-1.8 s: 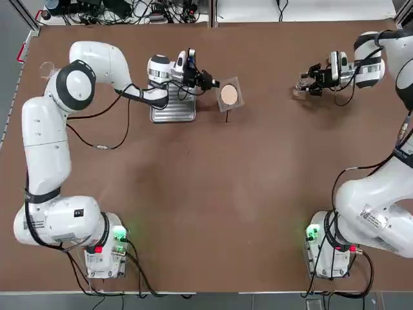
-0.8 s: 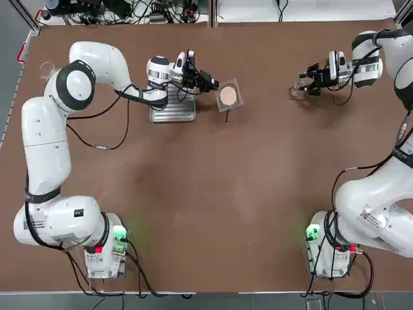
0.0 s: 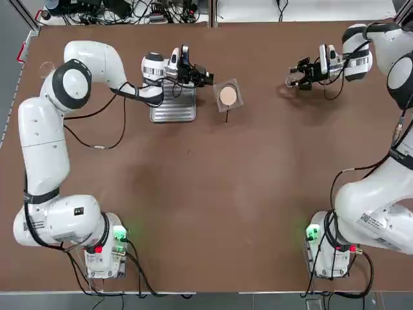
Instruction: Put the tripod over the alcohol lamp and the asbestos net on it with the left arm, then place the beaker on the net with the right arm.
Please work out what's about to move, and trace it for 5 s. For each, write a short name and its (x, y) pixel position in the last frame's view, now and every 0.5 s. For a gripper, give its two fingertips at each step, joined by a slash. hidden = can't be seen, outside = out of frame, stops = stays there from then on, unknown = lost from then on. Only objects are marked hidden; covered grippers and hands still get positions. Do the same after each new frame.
clear glass beaker: (290, 79) (283, 65) (267, 58) (252, 60) (242, 68) (234, 78) (229, 82) (228, 84) (232, 79) stops
left gripper: (212, 84)/(214, 76) (197, 74)/(200, 66) (160, 68)/(167, 63) (118, 52)/(131, 49) outside outside outside outside outside outside outside
right gripper: (289, 84)/(290, 70) (282, 70)/(282, 56) (264, 65)/(265, 51) (249, 67)/(251, 53) (239, 76)/(241, 62) (231, 85)/(233, 72) (227, 90)/(229, 77) (225, 92)/(227, 78) (229, 87)/(231, 73) stops

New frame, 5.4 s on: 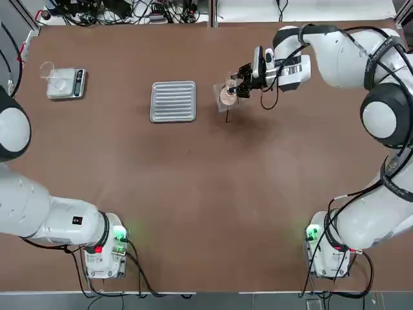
right gripper: (228, 90)/(230, 77) (228, 91)/(230, 77) (227, 91)/(230, 77) (227, 91)/(230, 77) (226, 92)/(229, 77) (228, 94)/(231, 74) (229, 94)/(233, 74) (232, 94)/(235, 75) (240, 86)/(243, 66) (257, 64)/(261, 43) (285, 40)/(289, 15)

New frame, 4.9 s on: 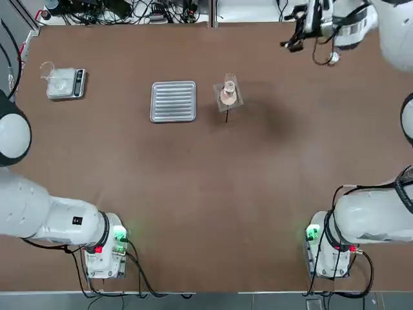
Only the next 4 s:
right gripper: (281, 45)/(285, 17) (304, 21)/(308, 6) outside outside outside outside outside outside (331, 2)/(356, 2)

